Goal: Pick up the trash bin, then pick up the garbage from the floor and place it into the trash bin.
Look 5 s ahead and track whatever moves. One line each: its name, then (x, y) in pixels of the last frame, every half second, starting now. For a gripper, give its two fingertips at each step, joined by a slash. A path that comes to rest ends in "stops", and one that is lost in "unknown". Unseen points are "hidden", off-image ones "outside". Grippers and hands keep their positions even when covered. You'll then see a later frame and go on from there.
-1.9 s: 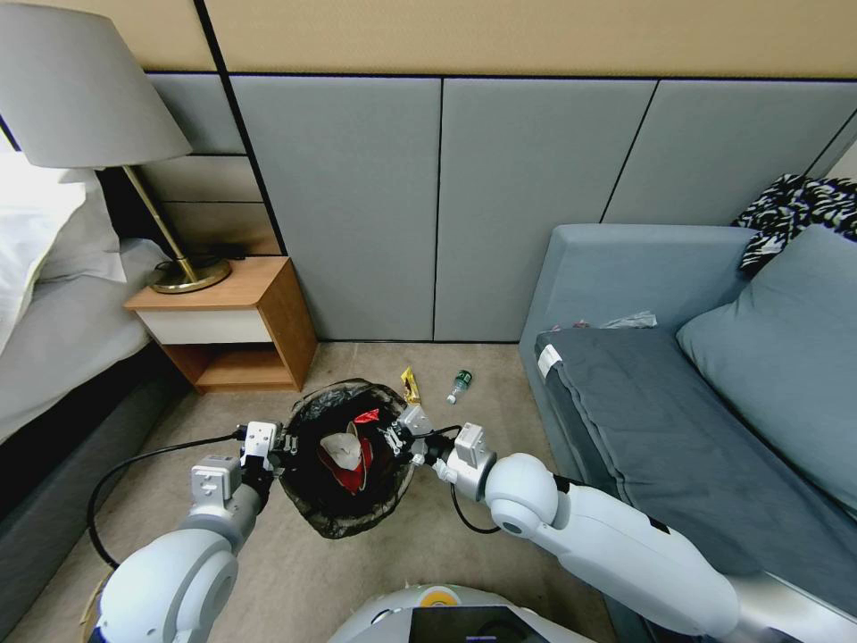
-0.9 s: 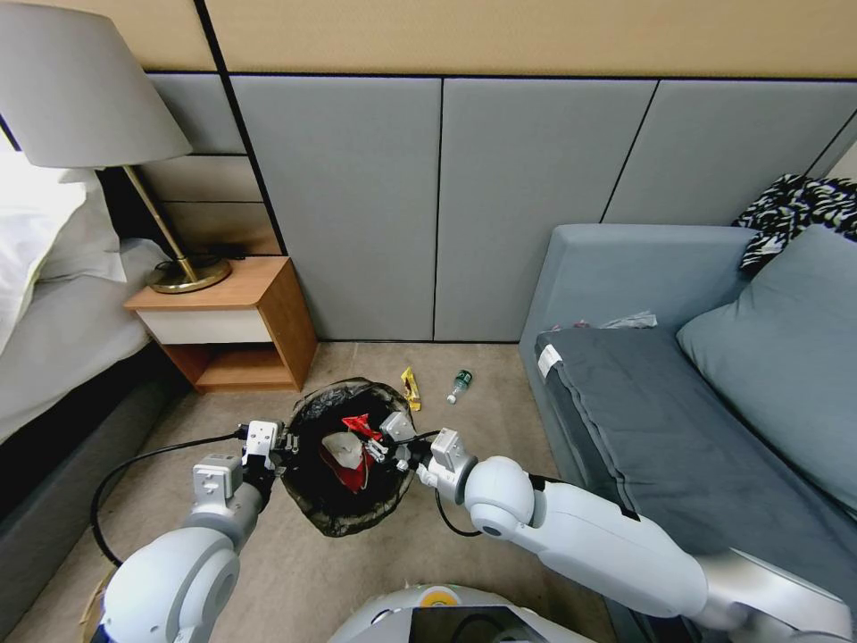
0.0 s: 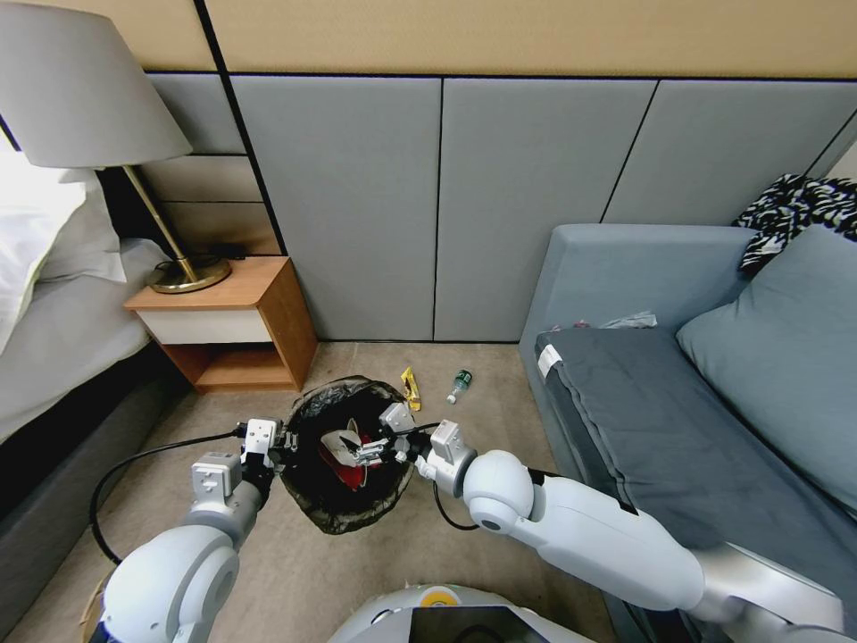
trash bin with black liner: (347, 455) (348, 455) (348, 455) (344, 458) (343, 461) (333, 461) (334, 459) (334, 457) (335, 455) (335, 457) (325, 461)
small red wrapper: (370, 454) (371, 455) (370, 455) (366, 458) (364, 461) (358, 459) (358, 458) (359, 457) (360, 455) (361, 456) (352, 459)
plastic bottle with green label: (459, 386) (459, 386) (459, 386) (459, 386) (459, 386) (459, 386) (461, 399) (463, 412) (465, 425) (467, 436) (469, 443)
yellow snack wrapper: (411, 390) (411, 390) (411, 390) (411, 390) (411, 390) (411, 390) (411, 403) (410, 417) (410, 430) (410, 442) (410, 449)
robot's left gripper: (299, 419)/(300, 419) (299, 420)/(299, 420) (297, 422)/(298, 422) (294, 424)/(295, 424) (291, 426)/(292, 426) (282, 426)/(283, 426) stops
robot's right gripper: (378, 403)/(341, 439) (388, 366)/(347, 401) (437, 359)/(394, 383) (503, 374)/(458, 389) (552, 409)/(503, 413) (577, 430)/(525, 434) (598, 440)/(542, 442) (599, 441)/(543, 442) (596, 443)/(540, 445) (592, 444)/(537, 446) (586, 438)/(534, 439)

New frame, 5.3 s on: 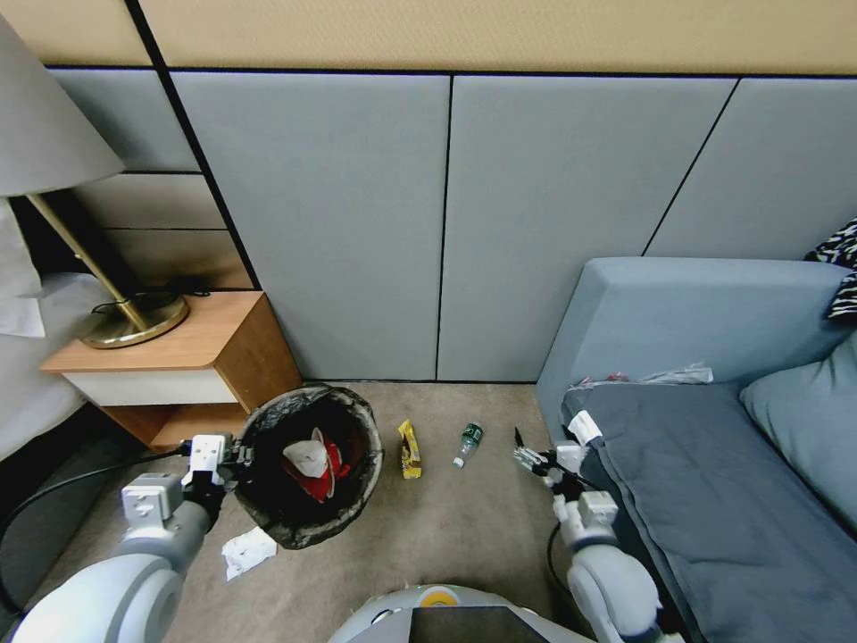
trash bin with black liner: (309, 466) (307, 477) (304, 487) stops
small red wrapper: (339, 463) (336, 474) (333, 485) stops
plastic bottle with green label: (469, 443) (469, 443) (469, 443) (469, 443) (469, 443) (469, 443) (469, 443) (469, 443) (468, 443) (473, 421) (484, 370)
robot's left gripper: (255, 433)/(256, 433) (252, 445)/(253, 445) (251, 458)/(252, 458) (250, 462)/(251, 462) (250, 462)/(251, 462) (253, 461)/(253, 461) stops
robot's right gripper: (560, 428)/(514, 430) (519, 418)/(481, 421) (492, 417)/(459, 417) (491, 436)/(460, 433) (484, 441)/(453, 440) (485, 446)/(455, 445) (484, 445)/(454, 445) (481, 446)/(455, 446) (472, 449)/(461, 449) (474, 432)/(467, 432) (489, 371)/(481, 371)

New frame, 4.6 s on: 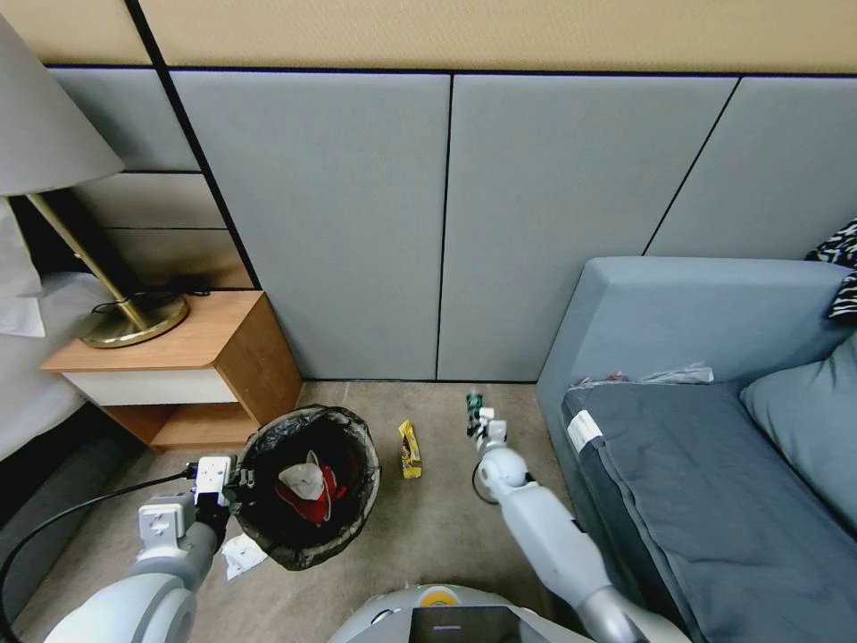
plastic bottle with green label: (475, 414) (482, 357) (419, 345) (372, 379) (326, 413) (317, 419) (333, 494) (338, 503) stops
robot's right gripper: (478, 415)/(471, 415) (484, 359)/(475, 361) (425, 356)/(417, 361) (354, 392)/(345, 401) (333, 428)/(324, 438) (341, 423)/(318, 447) (350, 413)/(309, 458) (355, 394)/(312, 436) (385, 332)/(340, 362) (426, 329)/(386, 347) (452, 363)/(417, 371)

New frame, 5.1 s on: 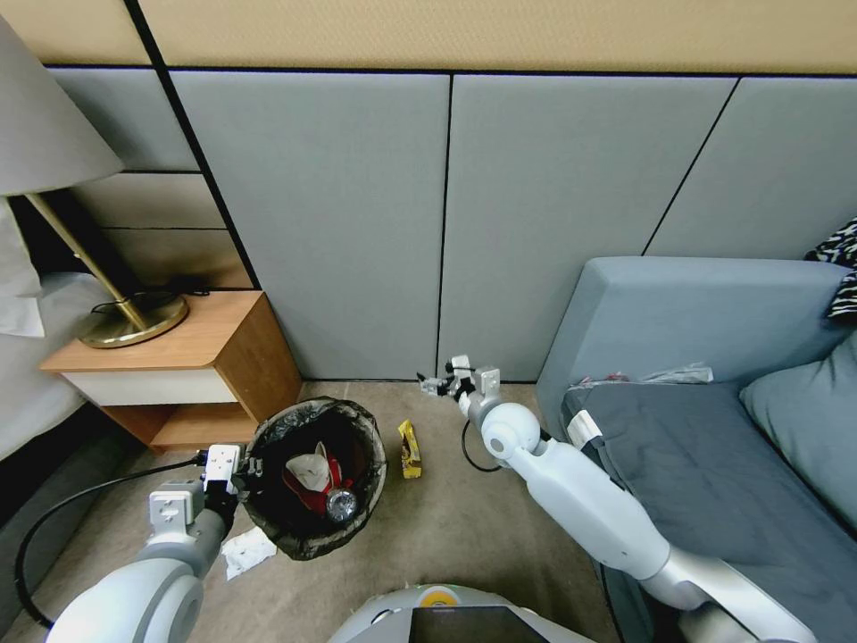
robot's right gripper: (452, 367)/(417, 374) (443, 400)/(411, 404) (438, 417)/(408, 420) (431, 426)/(402, 430) (435, 431)/(406, 435) (434, 436)/(406, 443) (426, 440)/(399, 449) (424, 445)/(397, 454) (416, 451)/(389, 461) (417, 453)/(392, 463) (410, 456)/(399, 460)

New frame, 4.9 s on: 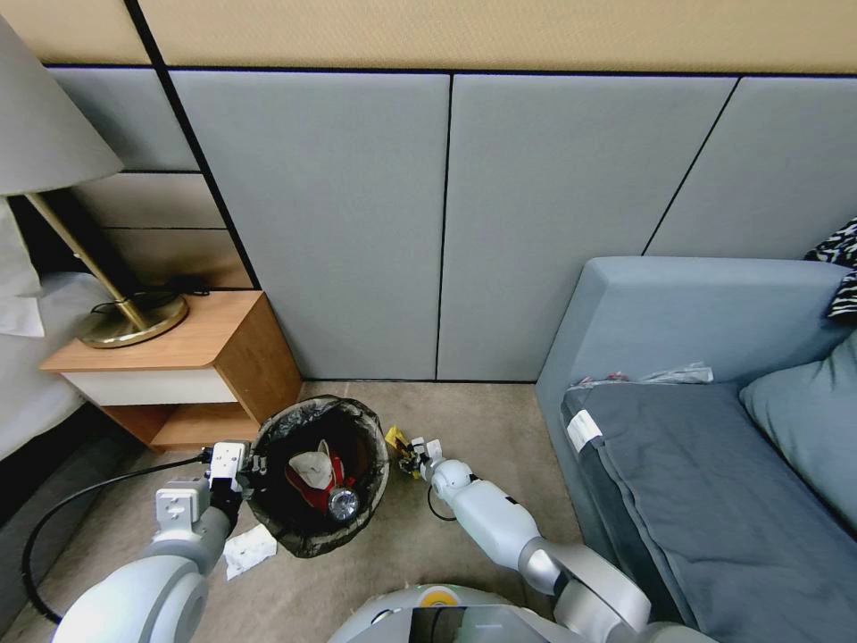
yellow snack wrapper: (404, 450) (403, 446) (418, 407) (428, 366) (408, 321) (322, 343) (280, 396) (285, 428) (290, 441) (298, 460) (305, 473)
robot's right gripper: (411, 455)/(398, 460) (407, 458)/(407, 458) (425, 427)/(425, 428) (444, 368)/(444, 368) (413, 340)/(412, 340) (333, 365)/(332, 365) (298, 429)/(298, 430) (309, 451)/(309, 452) (315, 455)/(305, 466) (321, 442)/(287, 479) (326, 429)/(282, 475)

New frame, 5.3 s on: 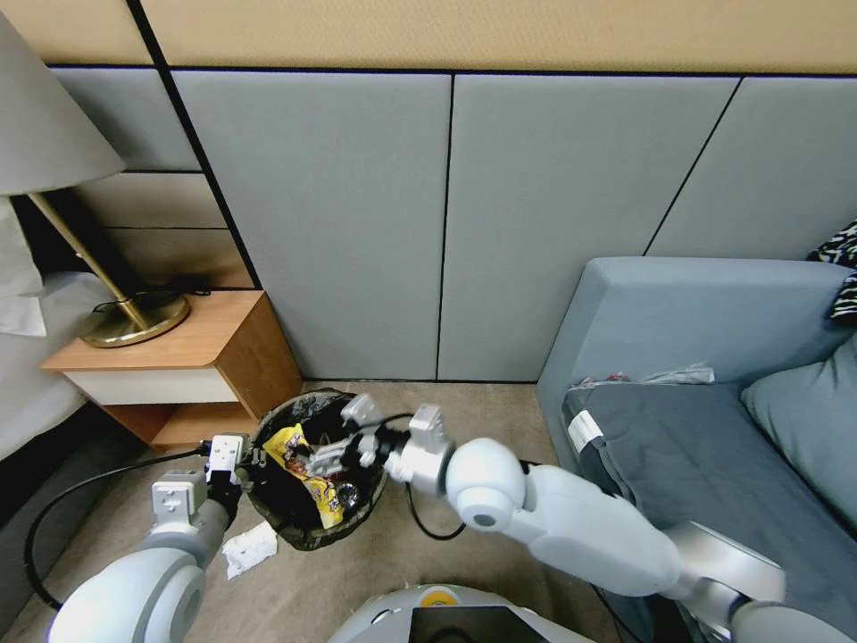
robot's right gripper: (336, 402)/(290, 443) (376, 350)/(329, 384) (468, 331)/(423, 350) (564, 379)/(512, 388) (585, 414)/(529, 418) (592, 413)/(535, 416) (596, 418)/(539, 419) (594, 421)/(538, 423) (589, 422)/(534, 424) stops

